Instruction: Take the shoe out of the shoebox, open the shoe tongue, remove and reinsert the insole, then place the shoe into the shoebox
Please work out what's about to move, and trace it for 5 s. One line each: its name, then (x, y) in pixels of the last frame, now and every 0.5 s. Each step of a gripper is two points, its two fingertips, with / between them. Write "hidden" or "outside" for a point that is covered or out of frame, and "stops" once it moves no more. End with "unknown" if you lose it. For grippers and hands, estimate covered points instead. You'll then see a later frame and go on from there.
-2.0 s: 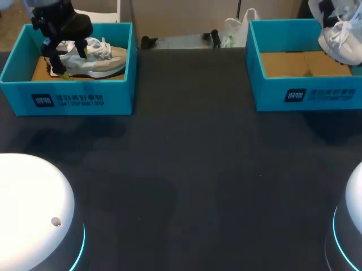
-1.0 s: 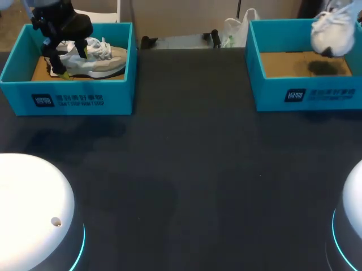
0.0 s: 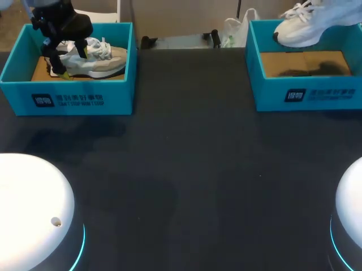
white and beige sneaker: (320, 16) (320, 16) (320, 16) (320, 27) (319, 36) (318, 44) (316, 56) (316, 63) (315, 69) (314, 74) (313, 76)
robot's right gripper: outside outside outside outside outside outside outside outside (361, 67)/outside (356, 74)/(360, 74) (356, 80)/(359, 79)

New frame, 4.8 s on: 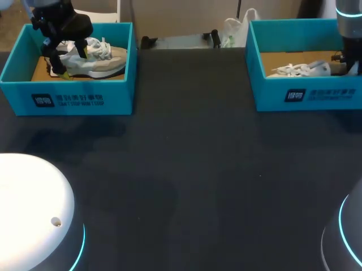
robot's left gripper: (83, 60)/(68, 79) (83, 60)/(68, 79) (83, 60)/(68, 79) (83, 60)/(68, 79) (83, 60)/(68, 79) (83, 60)/(68, 79) (69, 53)/(49, 70) (49, 39)/(23, 52) (41, 31)/(14, 40) (41, 37)/(14, 37) (49, 39)/(24, 40)
robot's right gripper: (355, 79)/(358, 79) (353, 82)/(358, 82) (349, 80)/outside (350, 62)/outside (353, 52)/outside (349, 64)/outside stops

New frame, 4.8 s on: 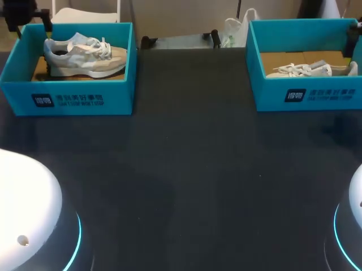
white and beige sneaker: (84, 58) (84, 58) (84, 58) (84, 58) (84, 57) (83, 55) (78, 44) (73, 33) (69, 18) (66, 1) (70, 3)
robot's left gripper: (48, 37)/(21, 37) (53, 42)/(29, 42) (55, 50)/(33, 50) (58, 56)/(38, 56) (58, 61)/(44, 61) (51, 61)/(47, 61) (46, 56)/(41, 56) (37, 40)/(32, 40) (30, 21)/(24, 21) (23, 5)/(17, 5) (19, 6)/(12, 6)

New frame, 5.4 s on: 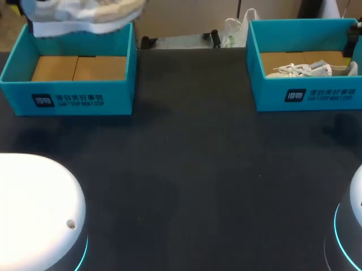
white and beige sneaker: (83, 8) (95, 24) (127, 59) (159, 93) (186, 125) (205, 155) (219, 172) (226, 184) (228, 190) stops
robot's left gripper: (29, 14)/(22, 14) (42, 33)/(34, 33) (70, 66)/(64, 66) (116, 109)/(110, 108) (120, 112)/(113, 111) (147, 146)/(141, 145) (164, 163)/(158, 162) (173, 175)/(168, 174) (177, 180)/(172, 179) (188, 182)/(170, 177) (193, 172)/(161, 172)

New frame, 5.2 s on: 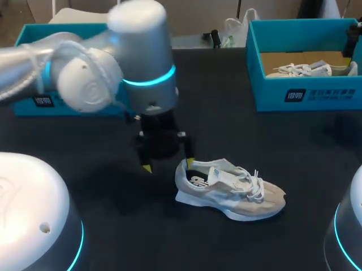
robot's left gripper: (187, 166)/(154, 171) (163, 156)/(132, 171) (143, 154)/(117, 178) (143, 155)/(126, 183) (140, 158)/(129, 186) (138, 164)/(134, 189) (144, 168)/(143, 193) (159, 166)/(160, 192) (170, 165)/(170, 190) (180, 165)/(177, 189) (189, 166)/(183, 190)

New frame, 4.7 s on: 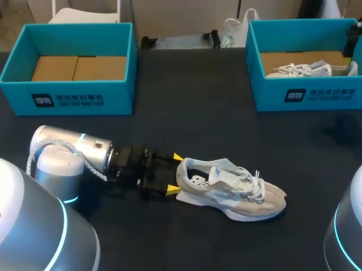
white and beige sneaker: (229, 190) (230, 190) (230, 190) (230, 190) (230, 190) (226, 187) (219, 182) (215, 180) stops
robot's left gripper: (183, 165)/(180, 189) (191, 167)/(184, 191) (189, 167)/(180, 191) (196, 168)/(187, 191) (204, 172)/(194, 194) (205, 174)/(197, 195) (195, 170)/(191, 192) (186, 172)/(185, 193) stops
robot's right gripper: (349, 66)/outside (349, 66)/outside (349, 66)/outside (349, 66)/outside (349, 66)/outside (349, 66)/outside (349, 66)/outside (349, 66)/outside (349, 66)/outside (322, 73)/(359, 74) (315, 73)/(352, 74)

